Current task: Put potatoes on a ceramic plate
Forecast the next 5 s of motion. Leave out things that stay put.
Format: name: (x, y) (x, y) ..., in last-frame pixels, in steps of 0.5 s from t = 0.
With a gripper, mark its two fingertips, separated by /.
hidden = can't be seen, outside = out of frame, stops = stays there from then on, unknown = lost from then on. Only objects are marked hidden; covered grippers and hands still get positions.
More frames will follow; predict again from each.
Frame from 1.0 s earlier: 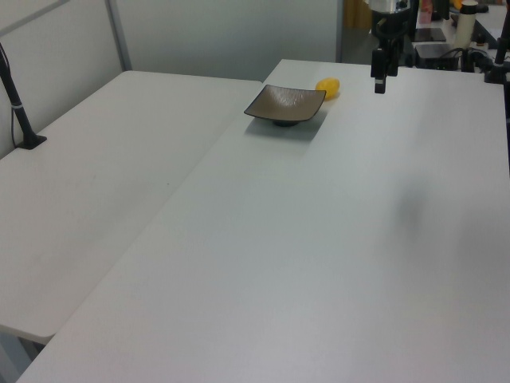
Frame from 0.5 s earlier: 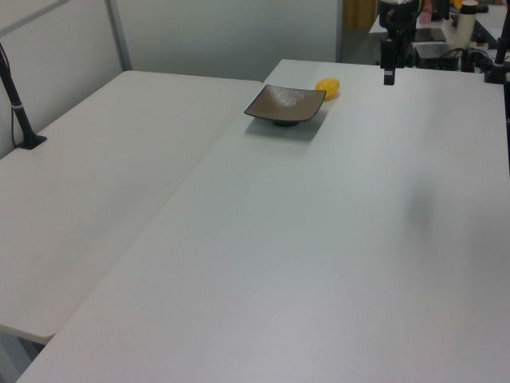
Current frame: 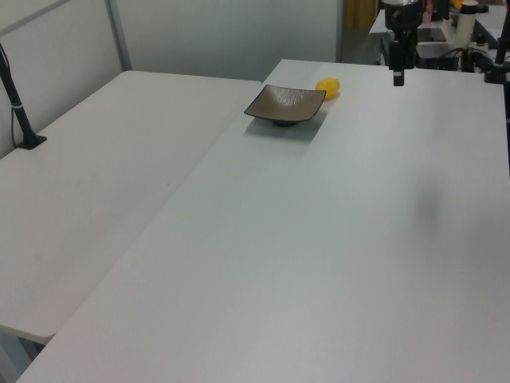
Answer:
gripper: (409, 70)/(400, 86) (415, 63)/(400, 78) (411, 45)/(383, 52) (391, 39)/(360, 36) (370, 57)/(343, 44) (356, 63)/(335, 44) (344, 77)/(326, 57) (345, 88)/(328, 69) (341, 94)/(325, 74) (338, 96)/(323, 75) (334, 93)/(324, 79)

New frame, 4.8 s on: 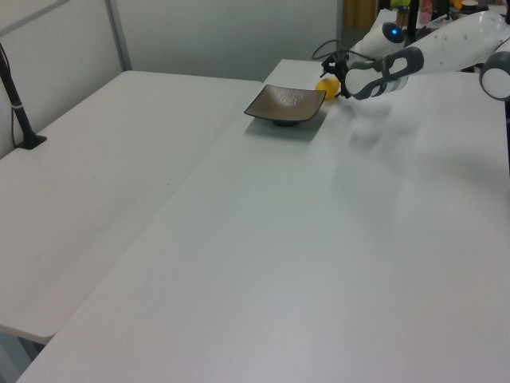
yellow potato: (328, 89) (327, 88) (325, 69) (319, 53) (308, 69) (300, 99) (306, 104) (312, 107) stops
brown square ceramic plate: (285, 105) (285, 105) (285, 105) (285, 105) (285, 105) (285, 105) (298, 104) (308, 104) stops
gripper: (337, 95)/(323, 77) (334, 93)/(324, 80) (333, 79)/(322, 65) (328, 57)/(319, 41) (314, 69)/(302, 55) (312, 97)/(295, 86) (316, 99)/(294, 85) (355, 89)/(327, 91) (370, 71)/(346, 77) (399, 43)/(384, 56) (399, 59)/(386, 72)

